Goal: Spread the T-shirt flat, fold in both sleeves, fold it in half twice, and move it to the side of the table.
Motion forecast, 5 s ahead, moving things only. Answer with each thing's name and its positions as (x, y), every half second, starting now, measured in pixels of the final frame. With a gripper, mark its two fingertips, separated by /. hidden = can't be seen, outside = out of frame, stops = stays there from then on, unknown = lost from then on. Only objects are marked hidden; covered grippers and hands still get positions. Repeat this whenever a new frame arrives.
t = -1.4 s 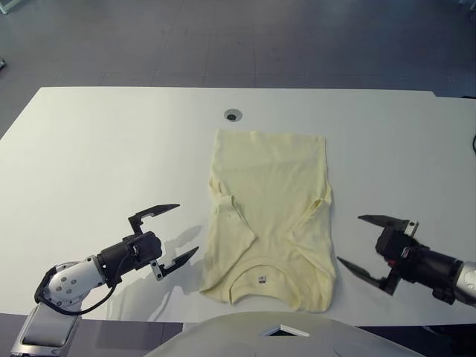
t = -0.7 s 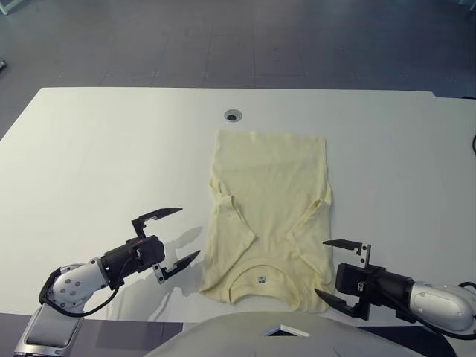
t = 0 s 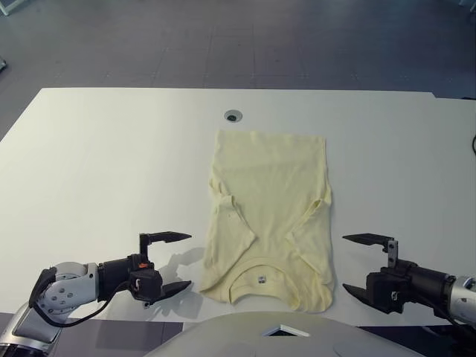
pale yellow T-shirt: (269, 221) (269, 222) (269, 223) (269, 223) (269, 223) (267, 222) (267, 222) (267, 227) (267, 238) (268, 251) (267, 257)
left gripper: (192, 237)/(192, 282) (201, 242)/(199, 285) (210, 248)/(207, 289) (215, 259)/(212, 288) (218, 272)/(214, 284) (213, 279)/(210, 283) (211, 268)/(209, 274) (208, 258)/(206, 266) (202, 260)/(200, 270) (193, 289)/(192, 301) (187, 312)/(186, 325)
right gripper: (342, 237)/(342, 284) (333, 244)/(335, 288) (324, 251)/(327, 293) (320, 263)/(324, 294) (319, 277)/(323, 292) (321, 271)/(325, 278) (324, 256)/(328, 264) (328, 250)/(332, 259) (335, 249)/(339, 260) (353, 281)/(357, 292) (361, 308)/(365, 321)

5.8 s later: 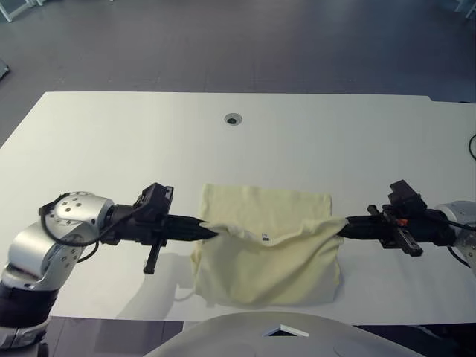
pale yellow T-shirt: (267, 247) (267, 239) (270, 232) (271, 227) (271, 225) (271, 225) (272, 224) (272, 224) (268, 219) stops
left gripper: (213, 225)/(219, 234) (215, 192)/(221, 199) (217, 183)/(222, 189) (217, 178)/(222, 185) (223, 183)/(227, 194) (239, 204)/(242, 219) (238, 223)/(240, 234) (234, 242)/(234, 247) (222, 210)/(225, 231) (218, 202)/(224, 237) (218, 189)/(219, 226)
right gripper: (338, 222)/(336, 234) (332, 201)/(328, 209) (330, 191)/(325, 197) (327, 182)/(321, 188) (320, 175)/(317, 181) (306, 186)/(306, 189) (305, 183)/(305, 186) (306, 176)/(307, 178) (312, 172)/(313, 174) (310, 182)/(311, 185) (308, 203)/(308, 205)

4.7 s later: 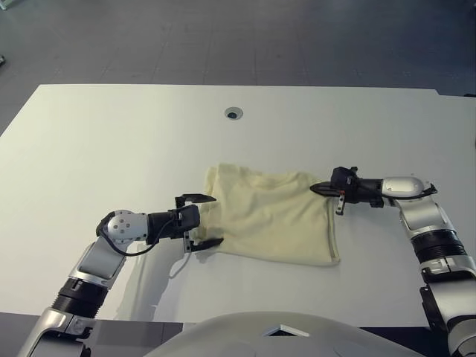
pale yellow T-shirt: (269, 216) (264, 215) (259, 214) (261, 212) (266, 210) (266, 210) (266, 216) (265, 226) (257, 226) (253, 222) (252, 221)
left gripper: (216, 199)/(224, 239) (218, 182)/(216, 217) (220, 165)/(208, 195) (231, 158)/(213, 179) (242, 132)/(232, 156) (242, 130)/(245, 173) (243, 193)/(241, 234) (238, 206)/(230, 245) (233, 217)/(223, 257) (225, 192)/(223, 237) (205, 214)/(203, 258)
right gripper: (309, 187)/(310, 189) (306, 214)/(307, 216) (303, 241)/(304, 243) (289, 250)/(289, 253) (289, 228)/(290, 231) (311, 209)/(311, 212) (307, 235)/(307, 237) (301, 259)/(302, 262) (303, 248)/(304, 251) (306, 217)/(304, 228) (308, 234)/(308, 263)

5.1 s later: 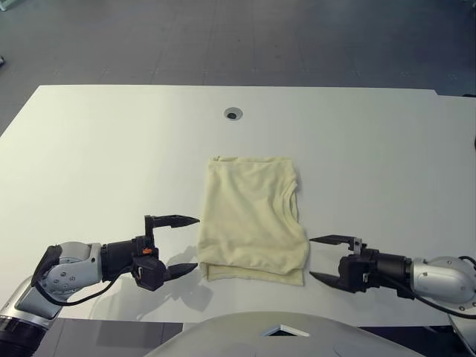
pale yellow T-shirt: (252, 221) (252, 221) (252, 221) (252, 221) (254, 222) (256, 234) (258, 247) (261, 253) (260, 239) (257, 225) (263, 221)
left gripper: (200, 221)/(199, 264) (203, 224)/(198, 261) (212, 244)/(205, 266) (214, 255)/(208, 263) (215, 261)/(210, 267) (217, 268)/(211, 276) (218, 275)/(210, 285) (210, 271)/(204, 281) (204, 238)/(203, 247) (211, 195)/(213, 202) (213, 184)/(216, 196)
right gripper: (309, 239)/(309, 272) (299, 247)/(305, 293) (289, 236)/(295, 281) (289, 249)/(294, 278) (290, 268)/(293, 275) (303, 269)/(305, 278) (316, 273)/(317, 283) (322, 262)/(322, 274) (315, 220)/(312, 229) (297, 181)/(294, 189) (292, 179)/(290, 186)

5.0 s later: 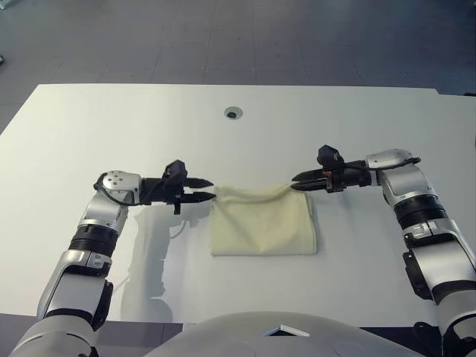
pale yellow T-shirt: (263, 221) (263, 221) (265, 210) (268, 199) (270, 187) (315, 182) (359, 177) (365, 174) stops
left gripper: (213, 184)/(216, 196) (207, 145)/(219, 165) (220, 172)/(229, 206) (234, 199)/(239, 247) (248, 225)/(248, 289) (245, 222)/(248, 283) (243, 219)/(248, 278) (231, 196)/(249, 244) (177, 158)/(219, 180) (166, 146)/(213, 164) (167, 142)/(214, 162)
right gripper: (292, 179)/(290, 186) (302, 136)/(292, 150) (284, 145)/(277, 155) (266, 153)/(263, 160) (248, 162)/(248, 164) (302, 155)/(301, 158) (357, 148)/(355, 151) (385, 94)/(382, 95) (340, 134)/(320, 141) (336, 156)/(304, 164) (347, 166)/(304, 173)

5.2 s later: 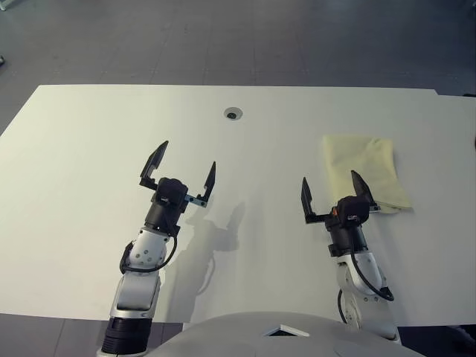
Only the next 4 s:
left gripper: (168, 141)/(215, 161) (170, 142)/(213, 161) (171, 144)/(212, 162) (173, 146)/(210, 163) (169, 144)/(215, 164) (178, 148)/(210, 162) (173, 148)/(207, 160) (163, 147)/(206, 158) (153, 147)/(204, 156)
right gripper: (352, 170)/(304, 177) (345, 171)/(302, 178) (339, 172)/(299, 180) (332, 173)/(297, 181) (338, 171)/(293, 183) (332, 173)/(301, 181) (338, 170)/(305, 177) (347, 165)/(308, 173) (355, 160)/(310, 169)

